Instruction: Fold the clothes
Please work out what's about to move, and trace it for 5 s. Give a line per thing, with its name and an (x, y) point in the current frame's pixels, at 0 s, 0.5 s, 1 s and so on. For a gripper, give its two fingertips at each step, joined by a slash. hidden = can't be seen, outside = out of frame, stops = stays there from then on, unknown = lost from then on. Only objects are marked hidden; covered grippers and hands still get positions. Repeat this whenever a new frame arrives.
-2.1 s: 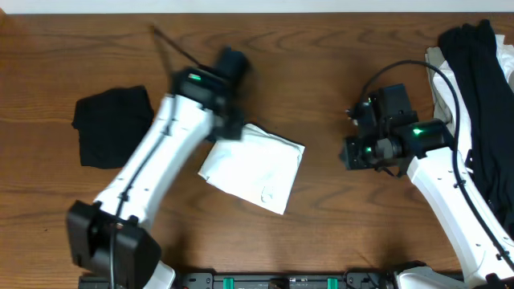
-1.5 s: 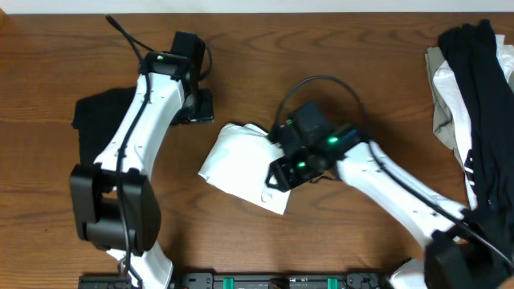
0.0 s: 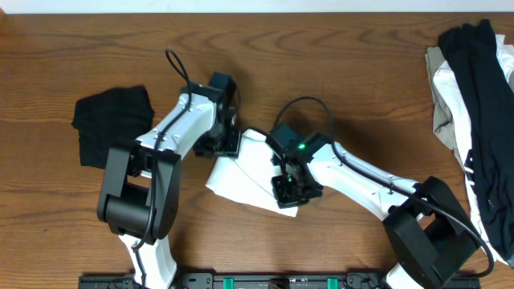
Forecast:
folded white garment: (256, 172) (259, 173) (263, 174) (263, 174) (263, 174) (262, 175) (261, 175) (261, 176) (262, 178) (267, 173) (271, 170)
robot's left gripper: (214, 156)/(235, 158) (217, 163)/(237, 165) (215, 162)/(238, 165) (215, 162)/(238, 165) (215, 163)/(238, 165) (207, 163)/(233, 166) (208, 126)/(237, 130) (227, 116)/(252, 122) (220, 149)/(246, 154) (215, 174)/(234, 177) (210, 150)/(231, 153)
robot's right gripper: (287, 206)/(287, 206) (301, 201)/(301, 201) (301, 200)/(301, 200) (301, 200)/(301, 200) (300, 198)/(300, 198) (314, 193)/(317, 193) (304, 173)/(306, 172) (282, 195)/(284, 195) (282, 201)/(283, 201) (290, 168)/(295, 167) (313, 148)/(319, 146)

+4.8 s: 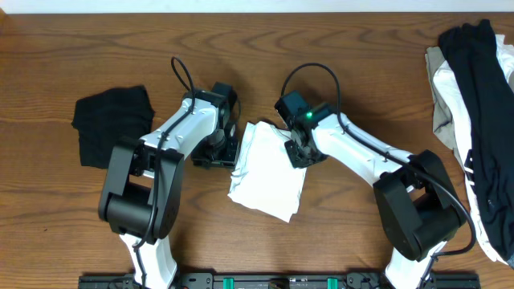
folded white garment: (271, 170) (271, 170) (271, 170) (272, 172) (246, 156) (169, 114) (133, 107) (117, 111) (113, 117) (109, 123) (104, 124)
robot's left gripper: (211, 167)/(230, 169) (223, 132)/(253, 139) (240, 135)/(266, 143) (256, 139)/(267, 142) (235, 132)/(235, 132) (150, 86)/(151, 86) (111, 82)/(112, 82) (86, 88)/(89, 88) (74, 96)/(86, 93) (35, 117)/(73, 94) (132, 94)/(170, 87)
robot's right gripper: (304, 158)/(311, 156) (324, 129)/(331, 126) (353, 127)/(362, 125) (356, 130)/(365, 128) (364, 132)/(372, 131) (366, 135)/(373, 134) (368, 138)/(375, 137) (368, 140)/(375, 139) (368, 140)/(375, 139) (367, 139)/(375, 138) (352, 114)/(380, 115)

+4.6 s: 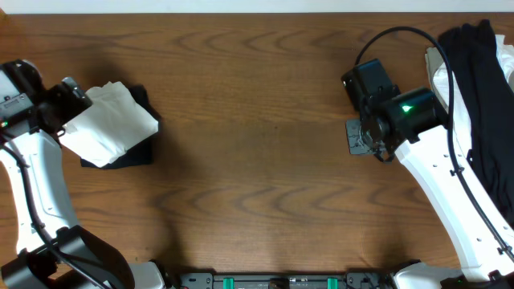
robot's left gripper: (44, 113)/(81, 90) (155, 100)/(194, 98) (168, 126)/(208, 129) (141, 149)/(189, 155) (136, 168)/(185, 174) stops
robot's right gripper: (367, 138)/(374, 137) (350, 106)/(387, 108) (359, 104)/(405, 105) (392, 143)/(445, 145) (396, 203)/(447, 206) (396, 193)/(447, 195) (389, 163)/(440, 161) (373, 158)/(420, 155) (364, 164)/(409, 158) stops

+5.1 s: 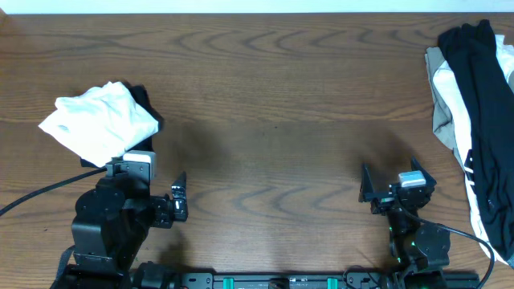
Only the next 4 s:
robot's left gripper: (136, 168)/(185, 174) (139, 179)/(185, 185) (142, 175)/(186, 177) (133, 165)/(177, 161) (127, 166)/(170, 160) stops

